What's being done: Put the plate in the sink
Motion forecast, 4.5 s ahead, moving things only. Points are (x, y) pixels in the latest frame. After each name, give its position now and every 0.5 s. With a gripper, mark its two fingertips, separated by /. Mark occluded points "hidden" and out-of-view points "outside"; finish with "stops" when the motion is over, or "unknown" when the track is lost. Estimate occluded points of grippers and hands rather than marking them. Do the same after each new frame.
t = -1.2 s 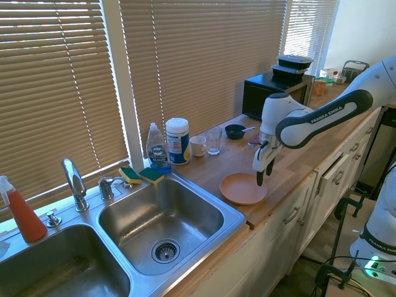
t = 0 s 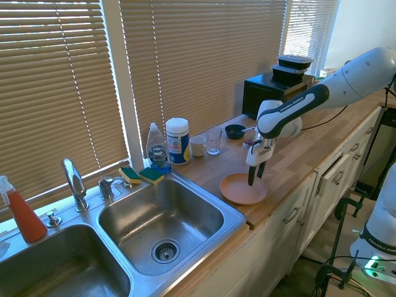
orange plate: (243, 189) (243, 189) (240, 191) (237, 191) (233, 187) (228, 183) (202, 194) (174, 215) (167, 232) (162, 249)
gripper: (259, 182)/(251, 187) (258, 183)/(251, 188) (255, 185)/(251, 188) (252, 187)/(251, 188) (250, 184)/(250, 184) (240, 174)/(240, 174) (224, 175)/(224, 175) (188, 199)/(188, 199) (175, 225)/(175, 225) (170, 235)/(170, 235)

